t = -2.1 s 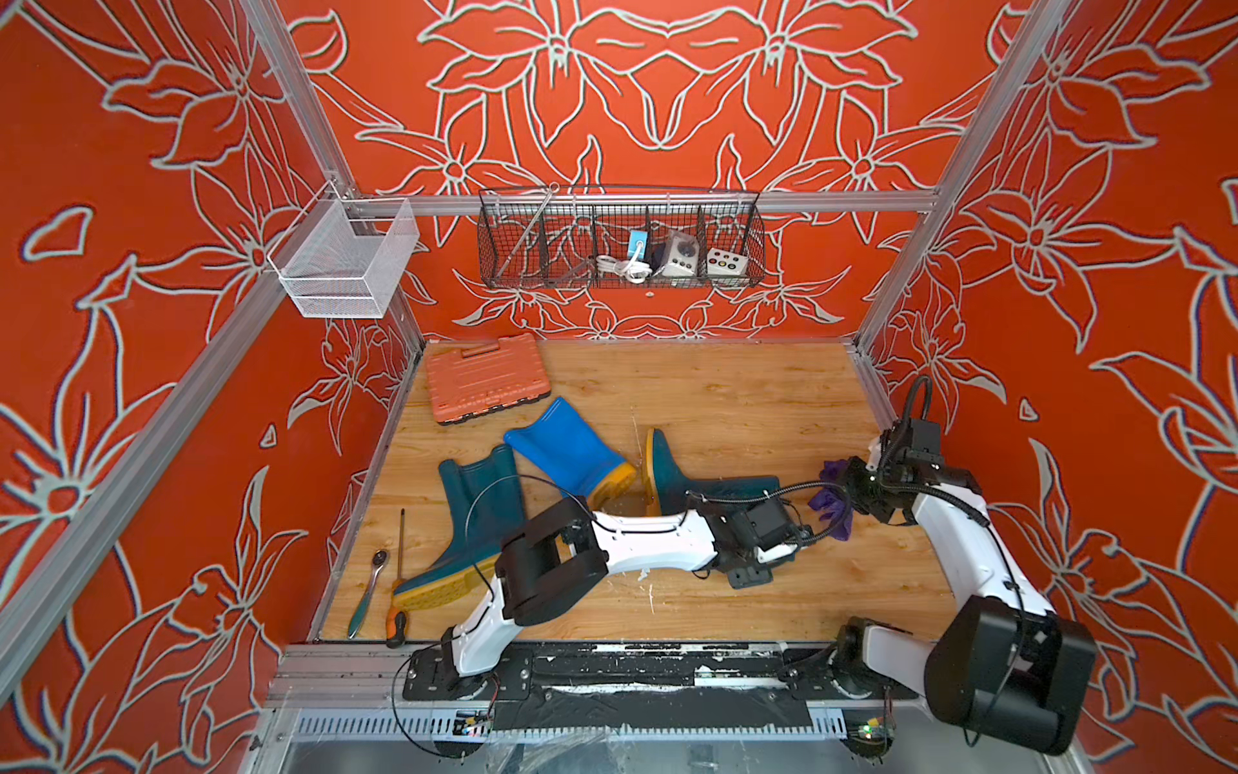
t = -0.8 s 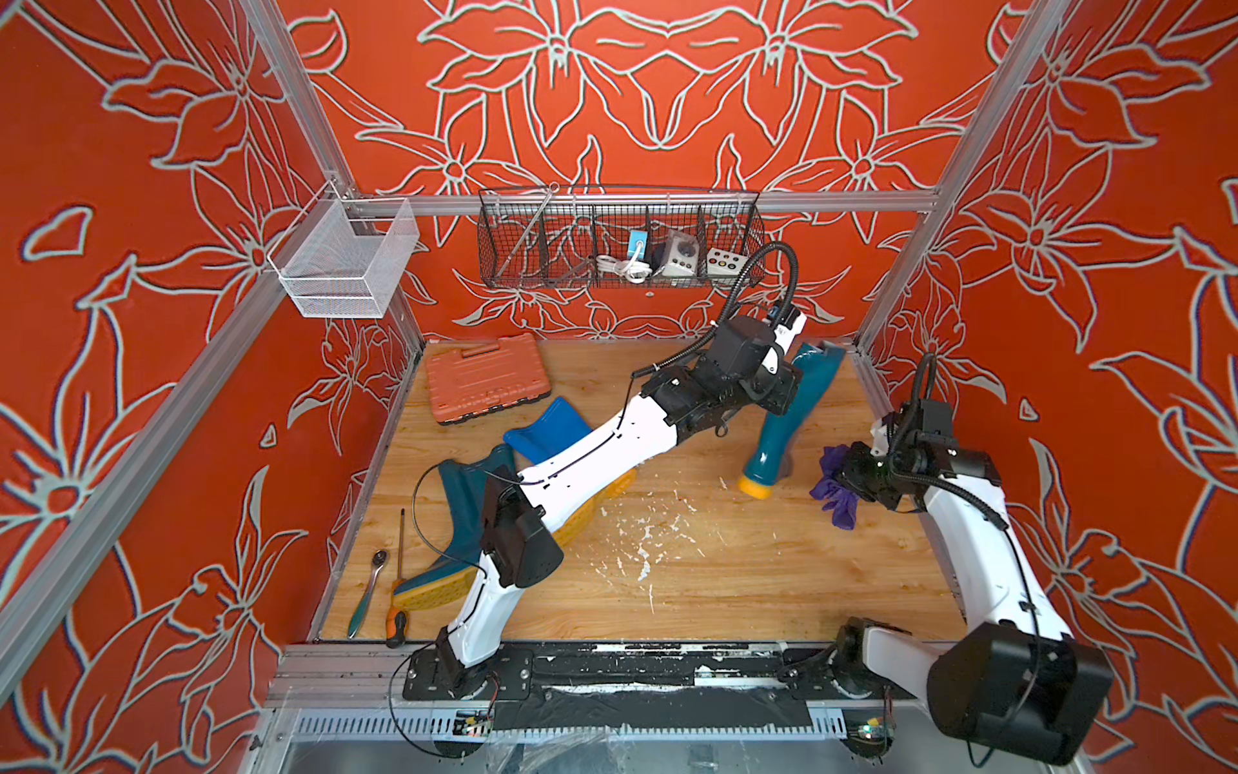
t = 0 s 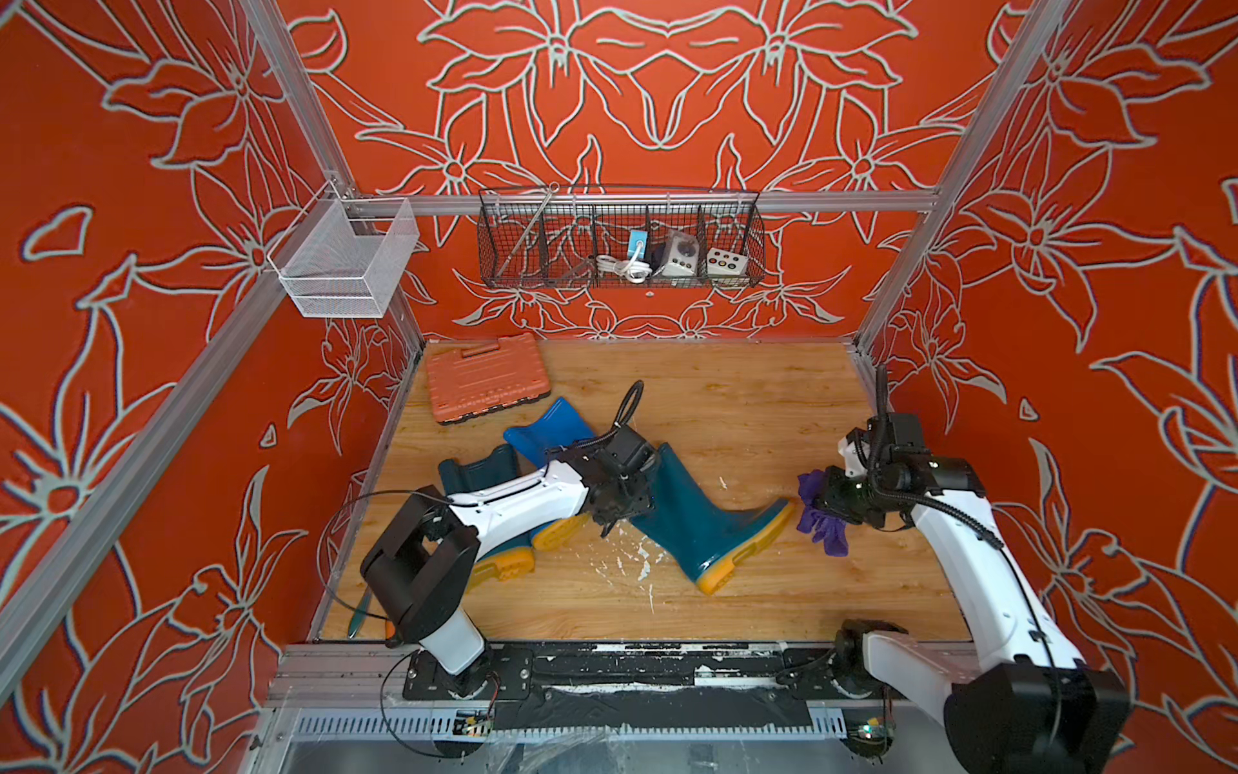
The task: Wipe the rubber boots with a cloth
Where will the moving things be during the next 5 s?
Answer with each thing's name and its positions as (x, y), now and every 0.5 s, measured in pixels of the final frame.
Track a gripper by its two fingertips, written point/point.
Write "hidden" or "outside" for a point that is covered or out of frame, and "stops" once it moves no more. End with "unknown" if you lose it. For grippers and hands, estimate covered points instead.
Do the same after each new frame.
teal rubber boot: (704, 524) (704, 524) (730, 519) (728, 520) (727, 521) stops
purple cloth: (822, 511) (783, 555) (800, 495) (799, 506) (785, 511) (743, 499) (701, 487) (694, 483) (710, 484) (726, 485) (669, 500)
left gripper: (656, 480)/(644, 505) (663, 503)/(654, 519) (724, 539)/(714, 554) (679, 519)/(668, 531) (665, 513)/(652, 524) (664, 518)/(652, 530) stops
right gripper: (816, 493)/(820, 505) (783, 534)/(789, 544) (800, 473)/(805, 483) (796, 492)/(801, 503) (782, 499)/(787, 510) (738, 486)/(744, 496) (693, 473)/(702, 482) (685, 469)/(695, 476) (703, 469)/(712, 477) (720, 470)/(730, 478) (658, 481)/(667, 489)

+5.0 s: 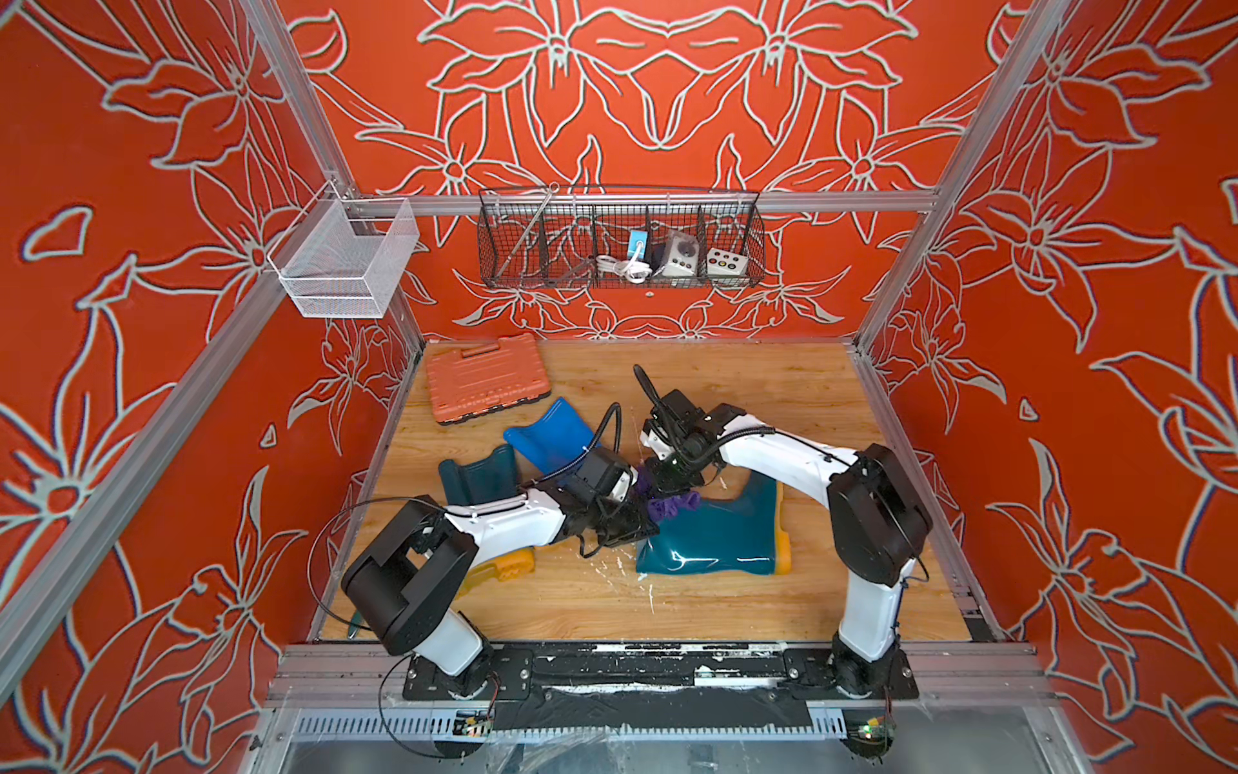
teal rubber boot: (722, 528) (720, 528) (722, 528) (720, 528) (721, 525) (720, 517) (710, 520) (706, 524) (708, 514) (710, 507) (710, 502)
purple cloth: (663, 501) (749, 490) (698, 495) (734, 495) (704, 507) (697, 520) (736, 521) (670, 524) (741, 494) (720, 502) (698, 512)
left gripper: (658, 524)/(648, 536) (658, 524)/(648, 536) (658, 526)/(648, 538) (658, 526)/(648, 538) (659, 521)/(649, 533) (661, 504)/(652, 518) (652, 513)/(641, 525) (645, 522)/(633, 533) (653, 504)/(642, 518) (656, 498)/(644, 511) (661, 486)/(648, 502)
right gripper: (652, 482)/(662, 490) (741, 476)/(750, 484) (691, 486)/(700, 493) (726, 482)/(736, 490) (695, 495)/(705, 503) (691, 506)/(700, 514) (730, 504)/(740, 512) (662, 508)/(672, 516) (735, 485)/(745, 493) (712, 491)/(722, 499) (697, 508)/(705, 519)

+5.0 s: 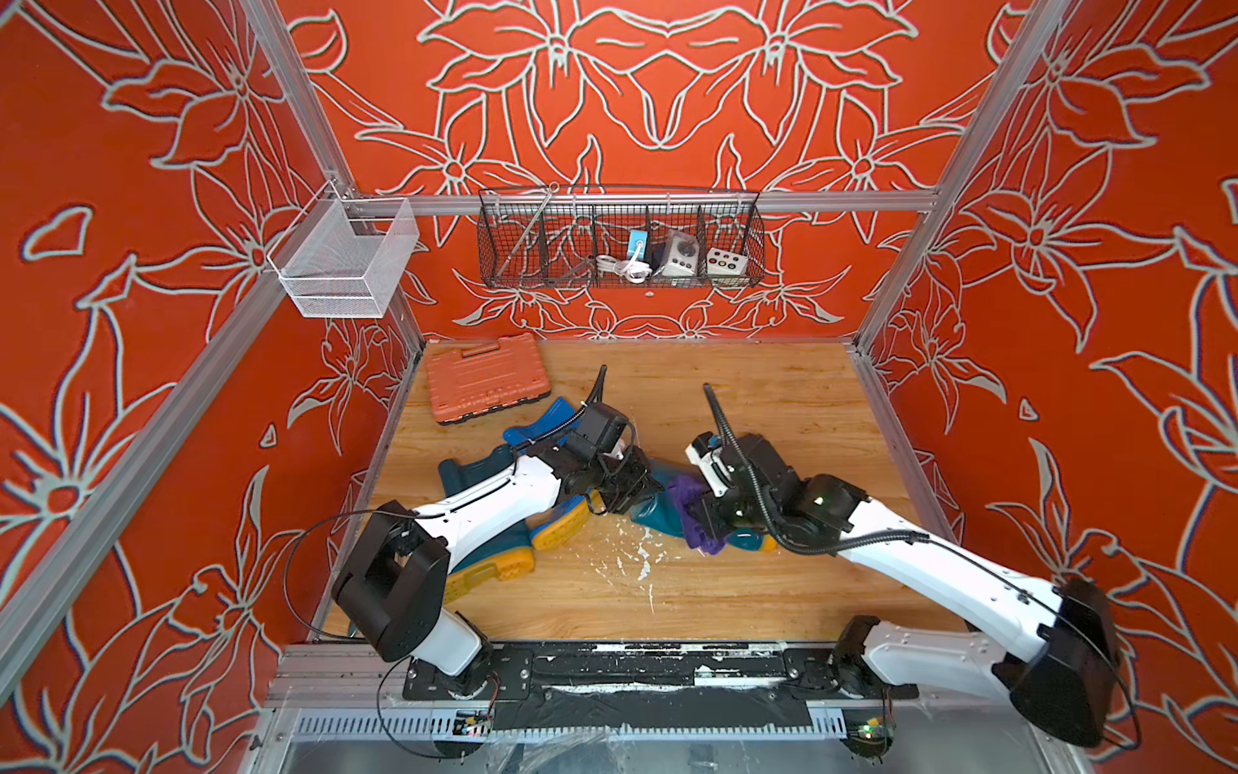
purple cloth: (696, 513) (684, 525) (722, 538) (702, 536) (700, 530) (749, 537) (689, 491) (717, 433) (721, 455) (742, 421) (750, 526)
right gripper: (696, 509)/(704, 521) (681, 521)/(689, 533) (722, 536)/(729, 548) (698, 530)/(706, 542) (698, 526)/(706, 538) (748, 528)/(756, 540) (692, 484)/(702, 492) (710, 419)/(721, 424) (709, 438)/(720, 443) (731, 402)/(740, 408) (742, 507)/(751, 514)

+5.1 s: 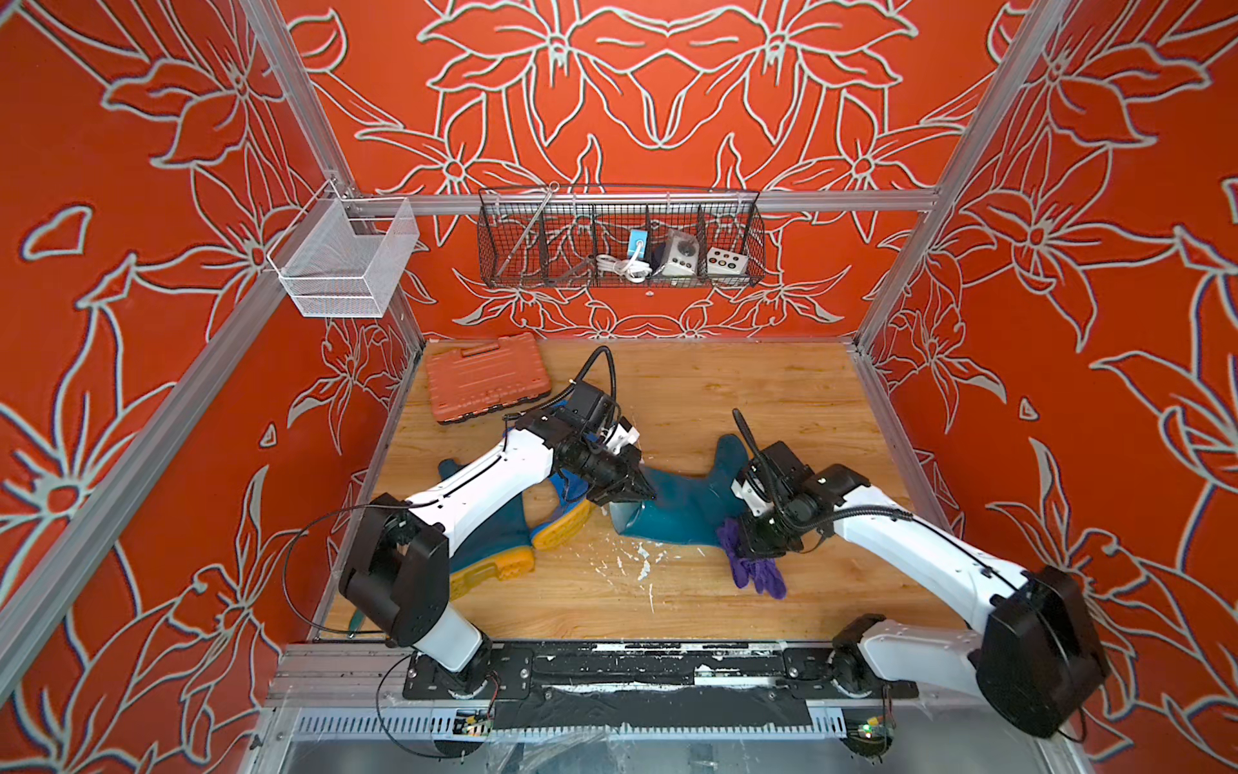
teal rubber boot: (693, 503) (693, 499) (681, 493) (667, 492) (656, 496) (668, 482) (690, 459) (695, 432) (696, 404) (686, 386) (682, 375)
purple cloth: (750, 555) (747, 495) (743, 492) (757, 506) (784, 497) stops
left gripper: (656, 491)/(642, 503) (660, 493)/(646, 503) (663, 493)/(649, 503) (665, 493)/(652, 502) (669, 492)/(655, 501) (684, 463)/(670, 472) (706, 424)/(692, 432) (716, 396)/(703, 404) (724, 370)/(711, 379) (721, 348)/(708, 360) (709, 320)/(697, 337)
right gripper: (743, 536)/(752, 544) (738, 475)/(747, 482) (734, 470)/(744, 476) (749, 479)/(760, 486) (776, 464)/(787, 475) (755, 467)/(767, 482) (717, 479)/(726, 495) (716, 452)/(723, 468) (724, 415)/(729, 431) (716, 408)/(725, 423) (713, 414)/(732, 428)

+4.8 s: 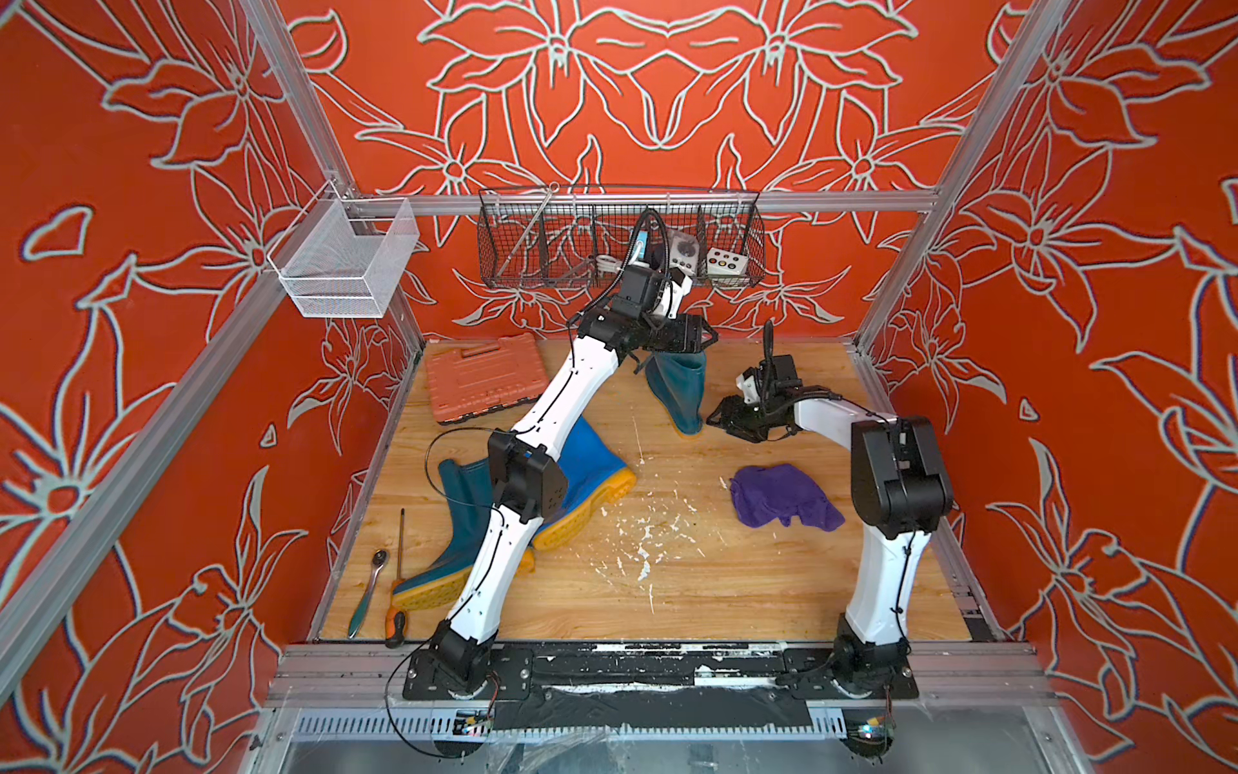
teal rubber boot: (478, 528) (478, 528) (478, 528) (478, 528) (478, 528) (456, 542) stops
blue rubber boot: (573, 466) (573, 466) (573, 466) (573, 466) (573, 471) (576, 500) (584, 518) (637, 534) (658, 541) stops
purple cloth: (785, 495) (785, 495) (785, 495) (792, 505) (795, 510) (792, 508) (796, 501) (815, 492) (791, 499) (744, 514) (705, 516)
orange-handled screwdriver: (399, 590) (399, 590) (399, 590) (399, 590) (399, 590) (385, 592) (375, 592) stops
left gripper: (718, 337)/(704, 350) (696, 294)/(687, 317) (626, 349)/(624, 367) (604, 430)/(570, 435) (609, 449)/(574, 450) (617, 483)/(586, 483) (624, 515)/(600, 509) (664, 561)/(643, 559) (655, 572)/(633, 574) (615, 561)/(592, 568) (611, 542)/(591, 551)
right gripper: (708, 416)/(725, 430) (720, 412)/(741, 426) (737, 434)/(765, 448) (764, 471)/(800, 488) (765, 481)/(805, 500) (775, 488)/(797, 500) (795, 486)/(806, 496) (819, 479)/(826, 490) (795, 488)/(802, 499) (747, 505)/(754, 515) (705, 508)/(714, 517)

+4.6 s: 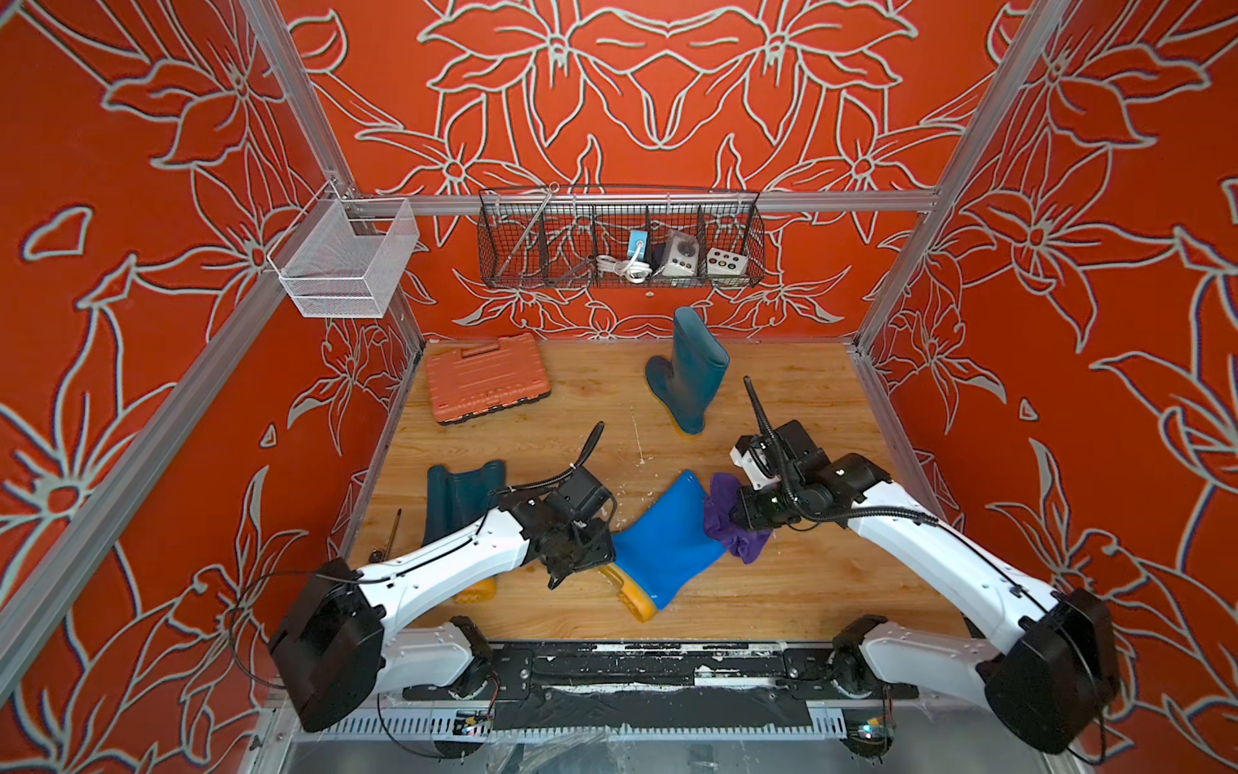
purple cloth: (735, 517) (698, 516) (661, 515) (679, 513) (679, 513) (670, 511) (715, 512) (662, 516) (691, 514) (656, 527) (710, 522)
left gripper: (607, 559)/(584, 567) (612, 537)/(593, 548) (617, 516)/(602, 528) stops
right gripper: (737, 509)/(745, 519) (698, 508)/(706, 517) (658, 507)/(667, 515) (683, 507)/(693, 515) (683, 507)/(693, 515) (670, 504)/(679, 512) (717, 505)/(726, 512) (660, 514)/(669, 522) (692, 510)/(702, 518) (654, 521)/(664, 529) (711, 518)/(721, 525)

